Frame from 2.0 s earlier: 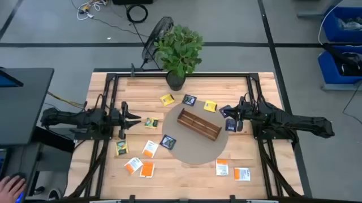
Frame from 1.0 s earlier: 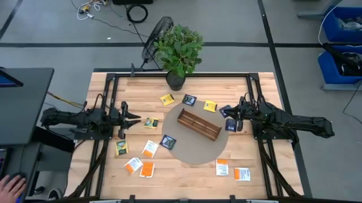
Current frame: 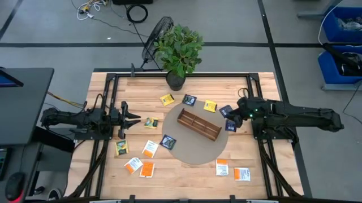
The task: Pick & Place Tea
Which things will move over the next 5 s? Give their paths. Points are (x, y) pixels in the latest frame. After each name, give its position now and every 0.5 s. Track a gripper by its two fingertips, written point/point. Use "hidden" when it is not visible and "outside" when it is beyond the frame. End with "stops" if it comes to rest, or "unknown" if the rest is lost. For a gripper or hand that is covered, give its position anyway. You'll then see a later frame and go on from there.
dark blue tea bag: (231, 125) (231, 125) (231, 125) (230, 124) (229, 122) (224, 118) (214, 113) (204, 107) (197, 103) (193, 104) (192, 104)
robot's left gripper: (141, 117)/(141, 121) (141, 117)/(141, 121) (141, 117)/(141, 121) (141, 117)/(141, 121) (141, 117)/(141, 121) (140, 114)/(140, 117) (142, 111)/(143, 114) (154, 110)/(155, 115) (172, 105)/(174, 111) (184, 105)/(186, 111) (189, 104)/(191, 111)
robot's right gripper: (227, 117)/(230, 113) (230, 122)/(234, 118) (231, 124)/(235, 120) (231, 123)/(233, 122) (233, 118)/(233, 118) (228, 106)/(228, 106) (214, 100)/(214, 100) (203, 100)/(203, 100) (195, 99)/(195, 99) stops

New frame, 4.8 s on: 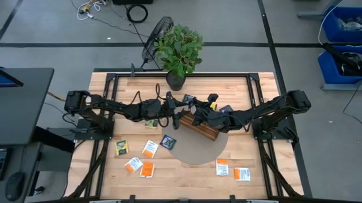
dark blue tea bag: (192, 104) (192, 104) (190, 107) (191, 113) (192, 116) (193, 117) (193, 117) (201, 114) (209, 120) (211, 122) (211, 124)
robot's left gripper: (189, 105)/(190, 112) (188, 103)/(190, 108) (188, 107)/(188, 107) (187, 112)/(187, 112) (188, 119)/(188, 119) (188, 119)/(188, 119) (188, 118)/(188, 119) (187, 109)/(188, 113) (178, 109)/(179, 113) (174, 108)/(174, 112) (174, 109)/(174, 112)
robot's right gripper: (193, 99)/(193, 99) (193, 100)/(193, 100) (191, 104)/(192, 103) (198, 116)/(200, 109) (198, 121)/(197, 113) (197, 119)/(197, 113) (197, 116)/(197, 116) (208, 114)/(208, 114) (216, 123)/(216, 123) stops

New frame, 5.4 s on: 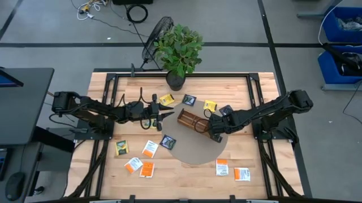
orange and white tea bag: (222, 167) (222, 167) (222, 167) (222, 167) (222, 167) (222, 167) (222, 167) (223, 169) (219, 169) (209, 168) (197, 164)
robot's left gripper: (174, 109)/(174, 112) (174, 109)/(174, 112) (174, 109)/(174, 112) (174, 109)/(174, 112) (174, 109)/(174, 112) (173, 109)/(174, 113) (173, 109)/(174, 112) (173, 109)/(174, 113) (174, 114)/(175, 117) (173, 133)/(173, 137) (172, 143)/(171, 147)
robot's right gripper: (216, 125)/(217, 124) (217, 124)/(219, 120) (217, 120)/(221, 113) (215, 144)/(216, 136) (220, 170)/(218, 161) (226, 177)/(225, 168) (226, 175)/(225, 168) (225, 173)/(225, 172) (222, 171)/(222, 171) (213, 171)/(213, 171) (201, 166)/(201, 166)

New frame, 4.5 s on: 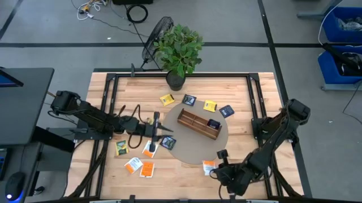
orange and white tea bag: (209, 168) (197, 164) (191, 158) (187, 153) (184, 152) (184, 150) (186, 144) (186, 138) (186, 137) stops
robot's left gripper: (173, 133)/(173, 137) (172, 143)/(171, 147) (179, 148)/(178, 152) (179, 150)/(178, 154) (180, 147)/(179, 151) (180, 147)/(180, 147) (181, 140)/(181, 140) (181, 137)/(181, 137) stops
robot's right gripper: (213, 171)/(213, 171) (201, 166)/(201, 166) (194, 159)/(194, 159) (190, 157)/(190, 157) (188, 156)/(188, 156) (191, 154)/(190, 153) (198, 146)/(197, 143) (197, 141)/(197, 132) (191, 142)/(191, 132) (191, 139)/(191, 133) (193, 136)/(193, 136)

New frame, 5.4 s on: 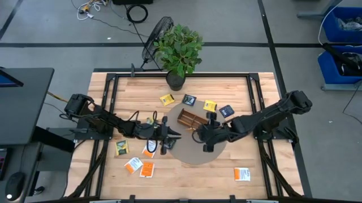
orange and white tea bag: (192, 129) (199, 121) (199, 118) stops
robot's right gripper: (198, 130)/(198, 130) (204, 119)/(204, 119) (204, 115)/(204, 115) (203, 118)/(203, 118) (203, 116)/(204, 113) (213, 128)/(214, 122) (223, 148)/(224, 143) (235, 166)/(236, 160) (247, 173)/(249, 168) stops

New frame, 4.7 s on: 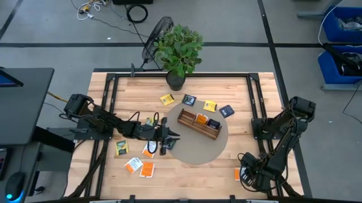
orange and white tea bag: (242, 174) (242, 174) (242, 174) (242, 174) (243, 176) (241, 176) (235, 171) (229, 168) (226, 164) (218, 160) (212, 159)
robot's left gripper: (180, 136)/(180, 139) (180, 136)/(180, 139) (180, 136)/(180, 139) (180, 136)/(180, 139) (180, 136)/(180, 139) (181, 136)/(181, 140) (185, 140)/(185, 143) (205, 145)/(205, 147) (210, 152)/(209, 156) (208, 151)/(207, 160) (207, 151)/(206, 159)
robot's right gripper: (248, 173)/(251, 169) (247, 174)/(250, 170) (249, 175)/(252, 171) (250, 176)/(253, 172) (252, 176)/(252, 175) (247, 172)/(247, 172) (241, 165)/(241, 165) (235, 161)/(235, 161) (231, 158)/(231, 158) (222, 156)/(222, 156) (214, 155)/(214, 155)

